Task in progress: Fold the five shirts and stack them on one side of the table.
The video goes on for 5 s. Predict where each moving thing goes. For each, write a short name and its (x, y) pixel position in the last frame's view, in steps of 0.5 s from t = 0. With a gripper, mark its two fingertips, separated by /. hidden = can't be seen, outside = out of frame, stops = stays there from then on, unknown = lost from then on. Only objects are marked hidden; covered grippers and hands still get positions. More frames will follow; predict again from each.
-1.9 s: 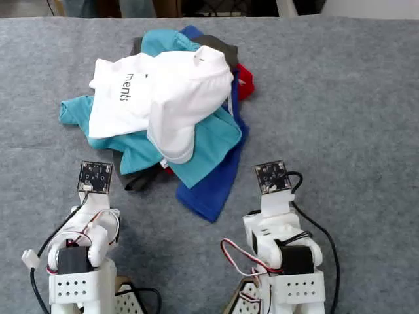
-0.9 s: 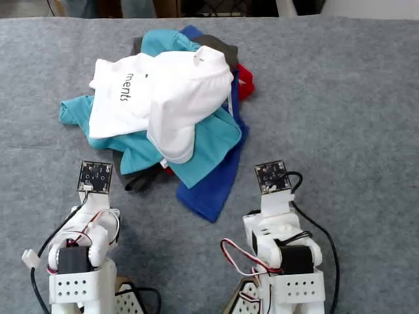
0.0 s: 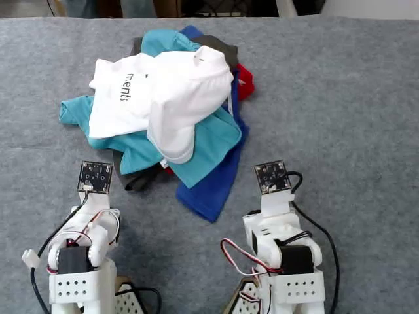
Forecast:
white printed shirt: (160, 98) (160, 98) (160, 98) (160, 98) (160, 98) (160, 99) (159, 101) (151, 108) (116, 131) (91, 144) (88, 144)
teal shirt: (158, 114) (158, 114) (158, 114) (158, 114) (158, 114) (158, 114) (156, 115) (145, 118) (98, 125) (70, 132) (71, 134)
dark gray shirt: (170, 107) (170, 107) (170, 107) (170, 107) (170, 107) (170, 107) (168, 108) (157, 110) (116, 119) (90, 128) (90, 129)
left gripper: (97, 200)/(101, 200) (97, 200)/(101, 200) (96, 196)/(101, 196) (84, 173)/(102, 172) (87, 160)/(117, 157) (104, 163)/(141, 157) (107, 167)/(128, 163) (107, 170)/(111, 169) outside outside outside
right gripper: (272, 200)/(268, 200) (272, 200)/(268, 200) (272, 200)/(268, 200) (272, 200)/(268, 200) (272, 200)/(268, 200) (272, 200)/(268, 200) (272, 200)/(268, 200) (272, 198)/(266, 200) (271, 193)/(255, 197) (256, 175)/(232, 182) (185, 158)/(163, 174)

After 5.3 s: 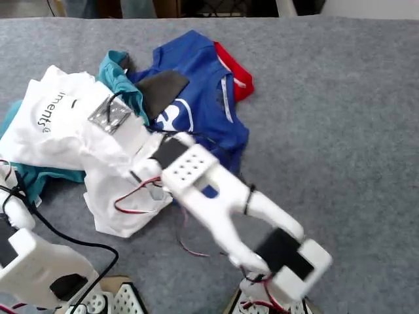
white printed shirt: (86, 144) (86, 144) (100, 140) (139, 136) (190, 140) (241, 144) (252, 145) stops
teal shirt: (72, 135) (72, 135) (73, 135) (75, 137) (79, 139) (83, 141) (84, 141) (84, 141) (73, 144) (46, 151) (20, 159)
dark gray shirt: (90, 130) (90, 130) (90, 130) (90, 131) (89, 134) (88, 137) (88, 137) (88, 137) (76, 137) (45, 139) (14, 140)
blue printed shirt: (194, 124) (194, 124) (194, 124) (194, 124) (194, 124) (194, 124) (194, 124) (194, 123) (168, 125) (103, 132) (39, 139)
red shirt: (185, 109) (185, 109) (185, 109) (185, 109) (185, 109) (185, 109) (185, 109) (184, 108) (182, 107) (179, 107) (175, 106)
left gripper: (5, 182)/(26, 194) (5, 182)/(26, 194) (5, 182)/(26, 194) (11, 176)/(35, 185) (25, 163)/(57, 162) (38, 149)/(80, 140) (102, 125)/(140, 118) (143, 120)/(162, 117) (154, 114)/(158, 113) outside outside
right gripper: (143, 147)/(122, 169) (140, 151)/(128, 163) (162, 121)/(158, 125) (220, 94)/(216, 97) (266, 120)/(261, 121) (312, 147)/(306, 146) (317, 166)/(312, 164) stops

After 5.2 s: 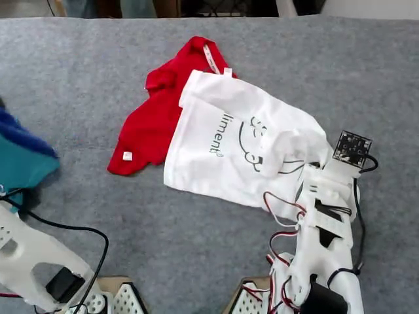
teal shirt: (9, 162) (24, 153) (32, 148) stops
dark gray shirt: (2, 141) (18, 139) (27, 139) stops
blue printed shirt: (13, 142) (41, 137) (58, 135) stops
red shirt: (174, 106) (174, 106) (174, 106) (162, 103) (133, 95) (104, 88) (75, 104) (46, 126) (27, 139) (25, 143) (25, 144)
left gripper: outside outside (36, 87)/(74, 72) (84, 73)/(122, 64) (72, 65)/(95, 59) (59, 58)/(68, 54) (38, 82)/(53, 74) (15, 114)/(41, 101) (12, 133)/(43, 117) (68, 143)/(112, 134) (120, 171)/(160, 169)
right gripper: (318, 166)/(312, 164) (317, 166)/(312, 164) (317, 166)/(312, 164) (317, 166)/(312, 164) (317, 166)/(312, 164) (317, 166)/(312, 164) (317, 166)/(312, 164) (317, 166)/(312, 164) (324, 157)/(319, 155) (351, 125)/(346, 124) (344, 147)/(339, 146)

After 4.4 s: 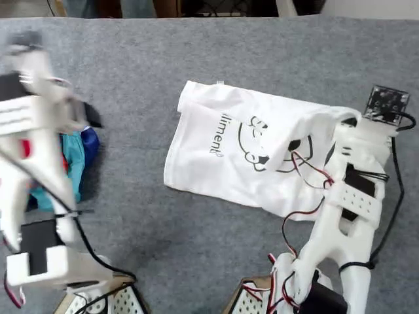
white printed shirt: (257, 148) (257, 150) (256, 151) (255, 152) (248, 155) (233, 164) (219, 173) (216, 192) stops
left gripper: (58, 137)/(102, 127) (110, 166)/(150, 162) (144, 183)/(178, 183) (153, 180)/(174, 180) (144, 180)/(153, 183) (107, 196)/(114, 198) (70, 213)/(75, 213) (64, 217)/(71, 220) (26, 207)/(44, 205) (77, 163)/(103, 159) (127, 123)/(157, 118)
right gripper: (352, 121)/(347, 120) (346, 143)/(340, 141) (340, 162)/(334, 160) (333, 168)/(328, 167) (330, 163)/(325, 162) (333, 161)/(328, 161) (336, 158)/(332, 160) (334, 189)/(329, 192) (338, 185)/(325, 198) (325, 159)/(307, 167) (313, 136)/(291, 140)

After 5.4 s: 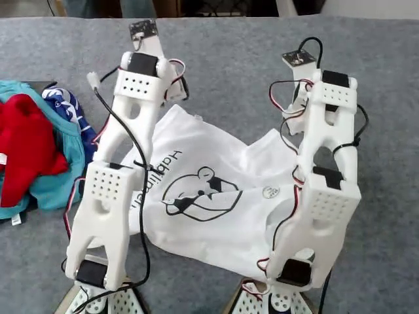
white printed shirt: (216, 194) (216, 194) (216, 194) (216, 194) (216, 194) (215, 193) (208, 191) (203, 191) stops
left gripper: (162, 107)/(187, 99) (168, 106)/(186, 99) (171, 113)/(184, 108) (166, 111)/(180, 103) (170, 116)/(179, 110) (168, 113)/(172, 111) (144, 112)/(148, 110) (122, 120)/(127, 118) (122, 125)/(128, 123) stops
right gripper: (310, 130)/(289, 134) (316, 124)/(293, 129) (316, 124)/(293, 129) (316, 124)/(293, 129) (316, 124)/(293, 129) (319, 125)/(296, 130) (318, 123)/(295, 129) (291, 116)/(269, 122) (276, 113)/(256, 120) (274, 108)/(256, 115) (271, 112)/(255, 118)

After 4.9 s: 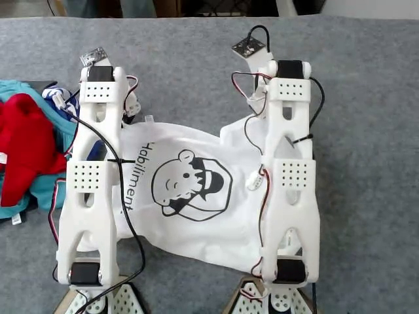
white printed shirt: (203, 191) (203, 191) (203, 191) (205, 186) (213, 160) (222, 135) (229, 123) (227, 166) (226, 208) (226, 241) (226, 232)
left gripper: (122, 125)/(128, 123) (122, 125)/(128, 123) (122, 125)/(128, 123) (121, 120)/(127, 118) (116, 96)/(121, 94) (111, 72)/(116, 70) (96, 68)/(101, 67) (43, 149)/(46, 149) (0, 213)/(2, 215) outside outside
right gripper: (272, 111)/(256, 117) (269, 114)/(253, 120) (266, 112)/(254, 117) (264, 111)/(259, 114) (295, 76)/(290, 79) (326, 41)/(321, 44) (351, 13)/(346, 16) outside outside outside outside

